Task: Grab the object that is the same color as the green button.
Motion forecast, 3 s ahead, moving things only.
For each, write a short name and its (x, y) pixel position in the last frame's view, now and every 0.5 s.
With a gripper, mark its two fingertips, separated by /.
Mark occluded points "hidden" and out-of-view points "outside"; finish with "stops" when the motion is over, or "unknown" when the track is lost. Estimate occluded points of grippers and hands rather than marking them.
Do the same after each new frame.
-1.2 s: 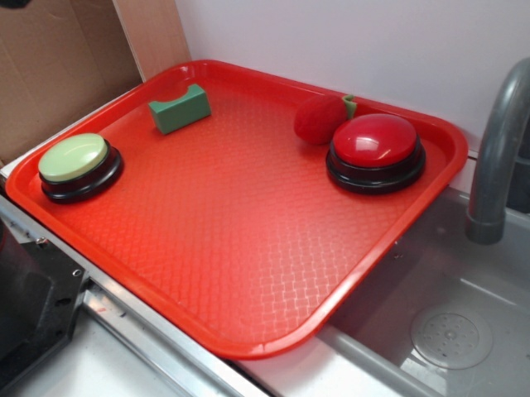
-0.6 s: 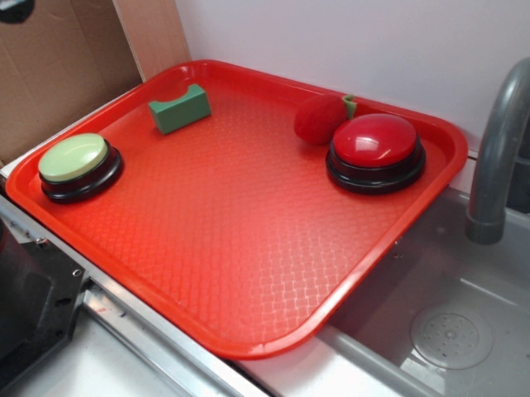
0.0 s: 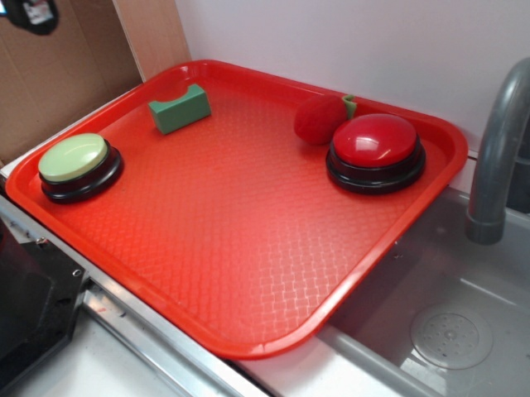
green arch block: (181, 110) (180, 110) (180, 110) (180, 111) (177, 111) (166, 105) (151, 83)
robot's right gripper: (13, 17)/(48, 33) (83, 25)/(118, 52) (138, 73)/(174, 97) (168, 101)/(203, 124) (178, 103)/(196, 116) (173, 108)/(189, 119) (141, 64)/(161, 74)

